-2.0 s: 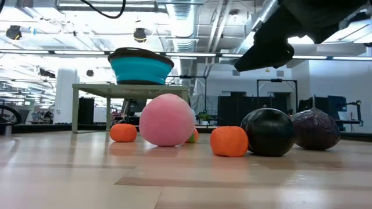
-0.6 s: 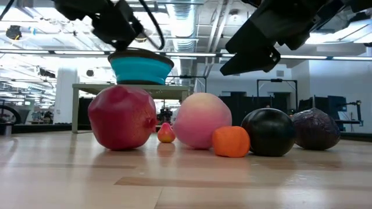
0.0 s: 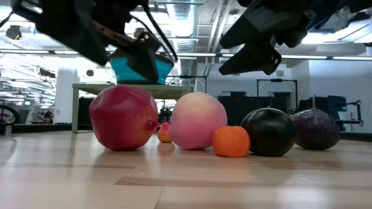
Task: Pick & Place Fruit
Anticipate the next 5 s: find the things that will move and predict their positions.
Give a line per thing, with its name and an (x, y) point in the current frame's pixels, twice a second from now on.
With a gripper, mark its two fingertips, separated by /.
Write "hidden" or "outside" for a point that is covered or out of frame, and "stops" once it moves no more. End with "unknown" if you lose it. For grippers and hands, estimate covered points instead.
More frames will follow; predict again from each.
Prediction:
red pomegranate: (123, 117) (119, 117) (127, 100) (135, 25) (135, 18) (133, 53) hidden hidden hidden hidden hidden
robot's left gripper: (155, 82)/(107, 65) (153, 117)/(104, 122) (150, 110)/(116, 116) (155, 8)/outside (135, 22)/(148, 19) (131, 53)/(146, 54) (127, 60)/(143, 62) (127, 48)/(143, 46) (130, 3)/outside (115, 32)/(108, 10) (142, 103)/(148, 83)
robot's right gripper: (222, 47)/(221, 72) (222, 46)/(221, 72) (228, 43)/(225, 71) (228, 43)/(225, 70) (222, 32)/(218, 61) (222, 32)/(218, 60) (223, 31)/(218, 60) (222, 32)/(218, 60) (226, 42)/(223, 66) (233, 48)/(231, 67) (220, 112)/(221, 135)

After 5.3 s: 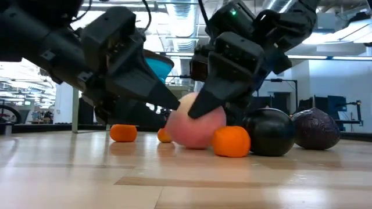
pink peach: (196, 120) (195, 121) (189, 121) (183, 120) (186, 120) (180, 119) (175, 119) (177, 111) (186, 97) (205, 8) (172, 21)
orange tangerine: (231, 142) (244, 144) stops
robot's left gripper: (166, 125)/(178, 107) (165, 126)/(177, 108) (171, 71)/(178, 40) (165, 96)/(175, 75) (161, 103)/(172, 84) (136, 130)/(145, 116) (138, 125)/(149, 111) (140, 122)/(151, 108) (144, 101)/(151, 79) (129, 55)/(130, 30) (131, 86)/(139, 68)
robot's right gripper: (191, 115)/(192, 142) (191, 105)/(186, 128) (185, 101)/(184, 128) (211, 83)/(206, 104) (204, 126)/(202, 122) (187, 126)/(194, 124) (175, 117)/(185, 120) (169, 115)/(179, 123) (180, 98)/(185, 109) outside/(206, 27) (166, 8)/(175, 20)

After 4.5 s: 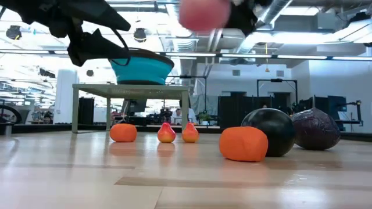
pink peach: (205, 8) (172, 21) (162, 43) (160, 52) (161, 53) (163, 56) (161, 59) (159, 62) stops
robot's left gripper: (129, 55)/(130, 30) (131, 86)/(139, 68) (132, 84)/(140, 63) (133, 82)/(141, 61) stops
robot's right gripper: outside/(206, 27) (166, 8)/(175, 20) (157, 47)/(167, 53) (156, 50)/(166, 57) (154, 48)/(166, 56) (156, 49)/(169, 56) (156, 48)/(169, 54) (153, 47)/(166, 53) (212, 27)/(209, 29) (328, 57)/(297, 61) (322, 121)/(296, 113)

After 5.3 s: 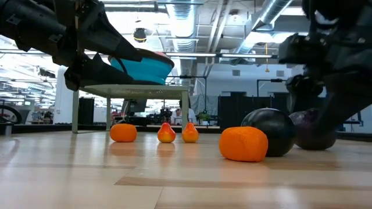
dark purple wrinkled fruit: (312, 129) hidden hidden hidden hidden hidden hidden hidden (221, 3) hidden hidden
robot's left gripper: (134, 80)/(142, 59) (151, 36)/(152, 6) outside outside outside outside outside outside outside outside outside
robot's right gripper: (315, 134)/(292, 129) (298, 96)/(277, 109) outside outside outside outside outside outside (245, 13)/(216, 58) (272, 83)/(254, 116) (243, 63)/(232, 88)

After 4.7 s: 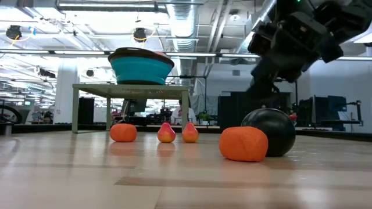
dark purple wrinkled fruit: hidden hidden hidden (135, 37) (137, 56) hidden hidden hidden hidden hidden hidden
robot's left gripper: outside outside outside (136, 48)/(149, 40) (138, 64)/(151, 58) (138, 64)/(151, 57) (136, 60)/(151, 52) (130, 20)/(140, 6) (127, 32)/(127, 19) (116, 99)/(117, 103) (127, 126)/(132, 134)
robot's right gripper: (251, 75)/(239, 100) (242, 65)/(231, 89) (241, 62)/(230, 87) (239, 58)/(228, 83) (239, 59)/(228, 83) (239, 58)/(228, 83) (239, 58)/(228, 83) (237, 60)/(227, 84) (230, 47)/(227, 67) (233, 39)/(230, 61) (234, 39)/(230, 61)

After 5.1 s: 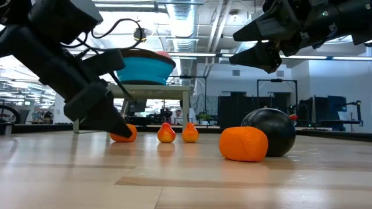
orange tangerine: (123, 133) (124, 133) (127, 77) (129, 23) (121, 34) (121, 53) hidden hidden hidden hidden hidden
robot's left gripper: (127, 127)/(132, 135) (130, 132)/(133, 137) (131, 124)/(133, 126) (131, 16)/(136, 6) (121, 35)/(129, 31) (123, 61)/(131, 57) (122, 66)/(134, 61) (120, 58)/(134, 50) (131, 35)/(139, 24) (118, 34)/(107, 15) (126, 104)/(119, 90)
robot's right gripper: (233, 39)/(230, 61) (234, 39)/(230, 61) (234, 40)/(230, 61) (233, 41)/(230, 62) (229, 44)/(228, 65) (229, 44)/(228, 65) (229, 44)/(228, 65) (229, 44)/(228, 65) (229, 44)/(228, 65) (229, 43)/(228, 65) (257, 69)/(240, 86)

